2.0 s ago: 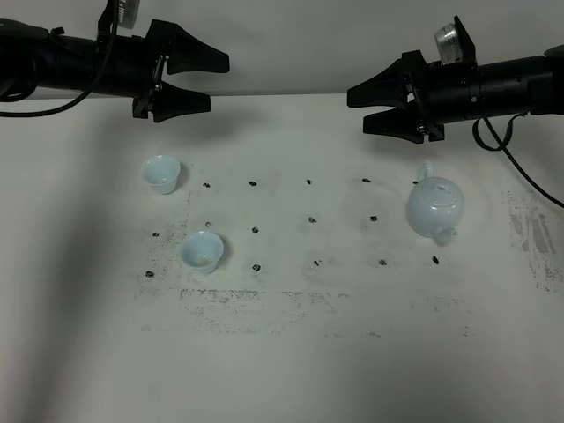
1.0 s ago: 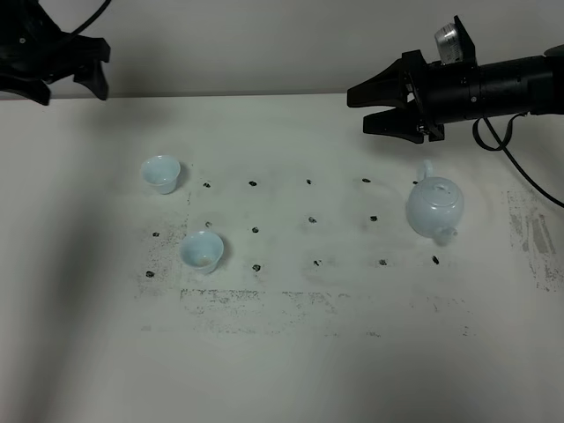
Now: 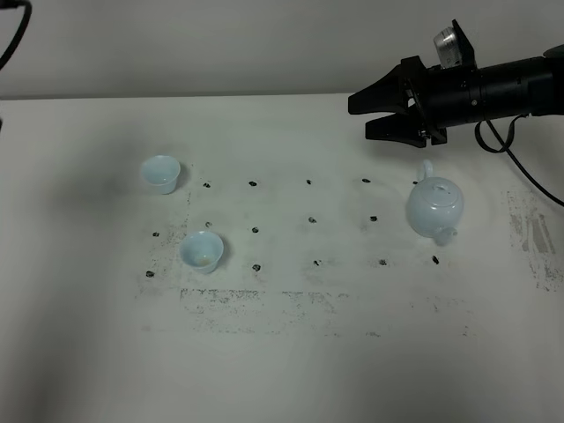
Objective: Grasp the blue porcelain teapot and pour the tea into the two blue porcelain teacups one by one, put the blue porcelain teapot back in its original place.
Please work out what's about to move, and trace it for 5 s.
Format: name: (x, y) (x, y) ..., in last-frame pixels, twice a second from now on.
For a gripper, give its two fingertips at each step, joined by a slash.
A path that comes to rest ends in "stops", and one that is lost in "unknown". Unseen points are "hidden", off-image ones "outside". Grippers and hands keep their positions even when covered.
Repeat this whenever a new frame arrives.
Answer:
right gripper: (349, 106)/(366, 131) (349, 106)/(366, 131) (349, 108)/(367, 133) (357, 115)/(382, 132) (365, 122)/(397, 131) (379, 131)/(419, 132) (417, 150)/(465, 140) (408, 156)/(456, 146) (369, 155)/(411, 151) (368, 170)/(408, 166) (394, 164)/(435, 159)

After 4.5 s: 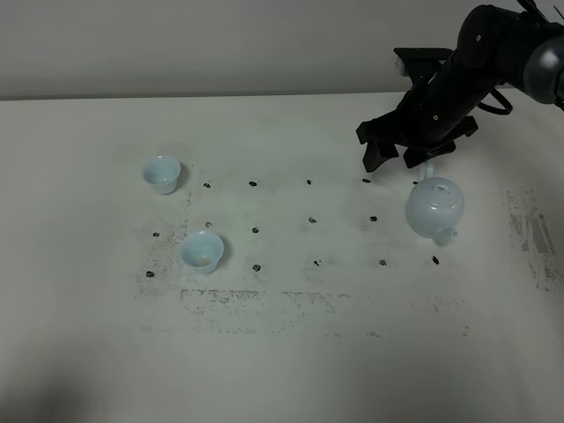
pale blue porcelain teapot: (434, 206) (436, 202) (440, 202) (443, 205) (445, 207) (448, 210) (448, 210) (448, 210) (448, 210) (448, 210) (453, 212)
right gripper: (368, 170)/(408, 166) (395, 164)/(436, 159) (423, 170)/(465, 166) (442, 165)/(485, 160) (461, 161)/(506, 155) (480, 155)/(525, 149) (502, 146)/(544, 141) (524, 138)/(562, 133) (496, 156)/(541, 153) (480, 171)/(527, 169) (483, 197)/(529, 198)

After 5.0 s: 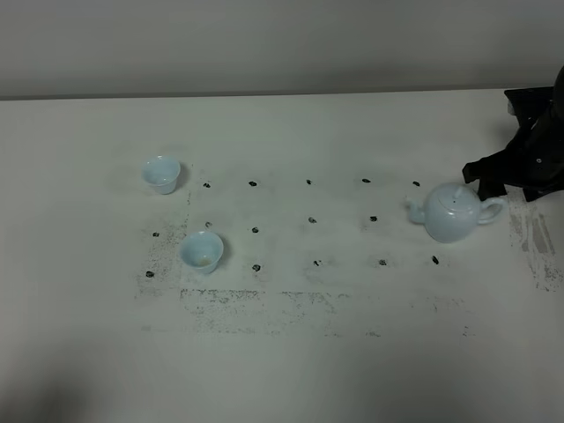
pale blue porcelain teapot: (454, 212) (457, 214) (457, 214) (457, 214) (457, 214) (456, 215) (455, 218) (450, 218) (442, 213) stops
right gripper: (483, 199)/(529, 200) (490, 216)/(533, 216) (531, 215)/(562, 215) (522, 205)/(562, 205) (516, 201)/(562, 202) (514, 217)/(559, 221) (494, 228)/(541, 234) (481, 234)/(528, 239) (469, 226)/(515, 233) (463, 225)/(509, 233) (462, 222)/(507, 226)

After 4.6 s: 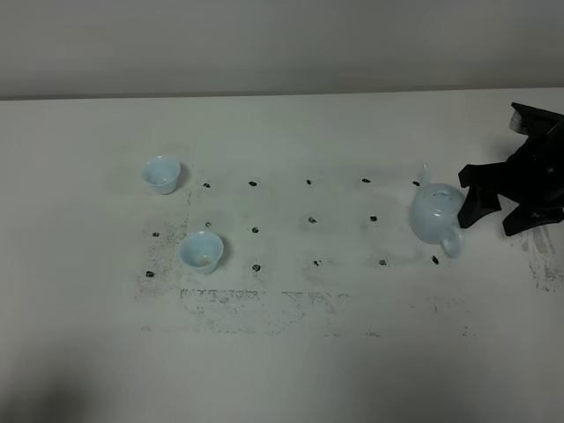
right gripper: (463, 226)/(508, 234) (461, 220)/(507, 223) (460, 213)/(507, 212) (429, 232)/(478, 220) (440, 213)/(491, 208) (439, 226)/(489, 223) (437, 232)/(487, 229) (438, 228)/(487, 223) (429, 246)/(478, 241) (425, 247)/(473, 241) (424, 250)/(471, 246)

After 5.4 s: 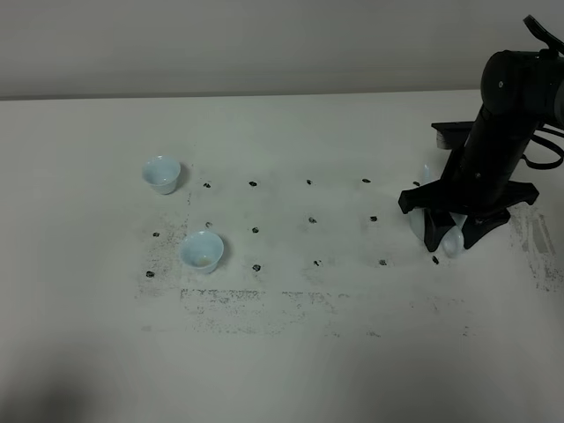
pale blue porcelain teapot: (438, 213) (436, 213) (436, 210) (437, 206) (422, 152) (389, 126) (346, 127) (304, 128) (272, 131) (267, 125) (266, 115)
right gripper: (431, 251)/(466, 248) (446, 249)/(462, 246) (447, 246)/(460, 244) (449, 243)/(461, 240) (437, 192)/(449, 188) (408, 167)/(419, 162) (368, 167)/(379, 162) (329, 167)/(339, 162) (300, 171)/(310, 166) (293, 167)/(303, 162) (290, 159)/(300, 155)

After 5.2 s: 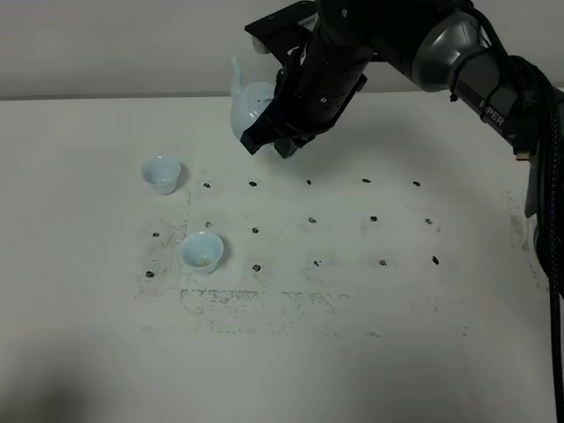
pale blue porcelain teapot: (259, 112) (239, 82) (244, 104) (265, 125) (265, 139) (233, 142) (222, 143) (213, 131) (199, 121) (191, 118) (187, 115)
right gripper: (284, 157)/(293, 152) (262, 132)/(271, 128) (263, 151)/(272, 146) (291, 164)/(300, 159) (297, 172)/(305, 165) (271, 169)/(277, 162) (261, 169)/(266, 162) (248, 159)/(254, 152) (231, 151)/(237, 144) (223, 149)/(229, 142) (219, 146)/(225, 139)

